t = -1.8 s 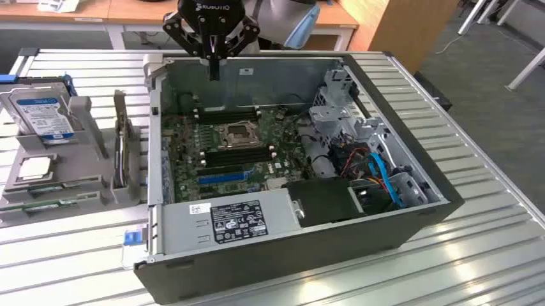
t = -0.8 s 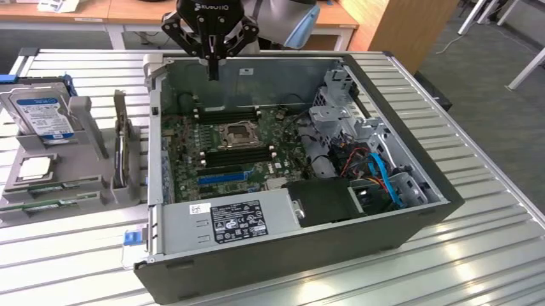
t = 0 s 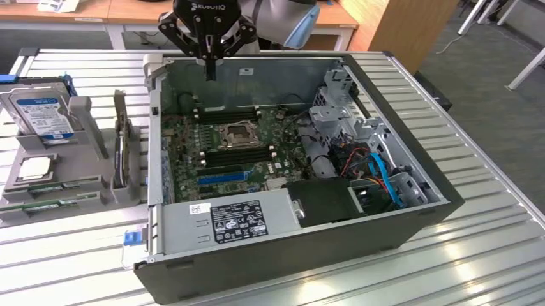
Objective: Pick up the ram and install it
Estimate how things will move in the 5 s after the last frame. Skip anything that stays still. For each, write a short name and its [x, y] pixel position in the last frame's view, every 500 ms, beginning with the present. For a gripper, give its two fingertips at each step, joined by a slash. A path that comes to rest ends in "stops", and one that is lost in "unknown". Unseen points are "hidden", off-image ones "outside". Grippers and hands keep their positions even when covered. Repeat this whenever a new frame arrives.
black Robotiq gripper: [209, 80]/[214, 80] [207, 80]/[212, 80] [205, 81]/[210, 81] [203, 81]/[209, 81] [201, 81]/[206, 81] [199, 81]/[204, 81] [196, 81]/[202, 81] [192, 81]/[198, 81] [188, 81]/[193, 81] [183, 81]/[188, 81] [178, 82]/[183, 82]

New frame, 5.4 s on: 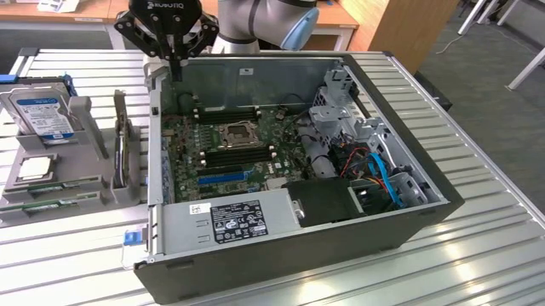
black Robotiq gripper: [175, 82]/[180, 82] [169, 82]/[174, 82] [163, 82]/[168, 82] [158, 82]/[163, 82] [153, 82]/[158, 82] [148, 82]/[154, 82] [143, 82]/[149, 82] [137, 82]/[143, 82] [132, 83]/[138, 83] [126, 83]/[133, 83] [120, 83]/[127, 83]

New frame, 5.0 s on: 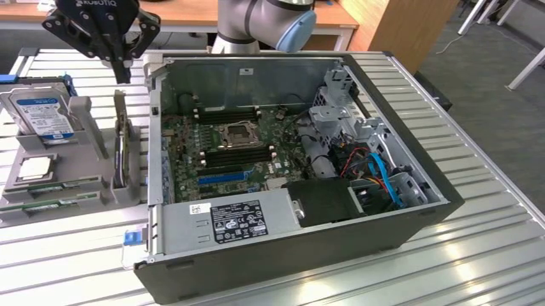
black Robotiq gripper: [120, 83]/[127, 83] [112, 84]/[119, 84] [105, 84]/[112, 84] [99, 84]/[105, 84] [90, 84]/[96, 84] [81, 85]/[89, 85] [74, 85]/[82, 85] [68, 85]/[76, 85] [60, 85]/[68, 85] [51, 86]/[59, 86] [42, 86]/[50, 86]

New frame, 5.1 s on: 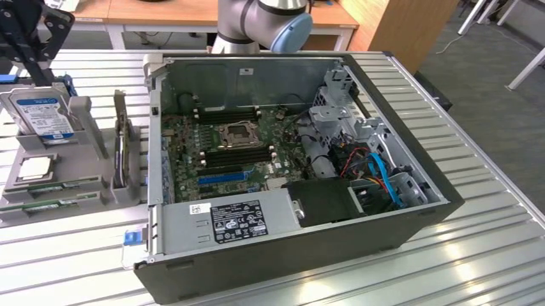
black Robotiq gripper: [40, 86]/[49, 86] [29, 86]/[38, 86] [19, 87]/[28, 87] [9, 87]/[18, 87] [0, 88]/[9, 88] [0, 88]/[3, 88] outside outside outside outside outside

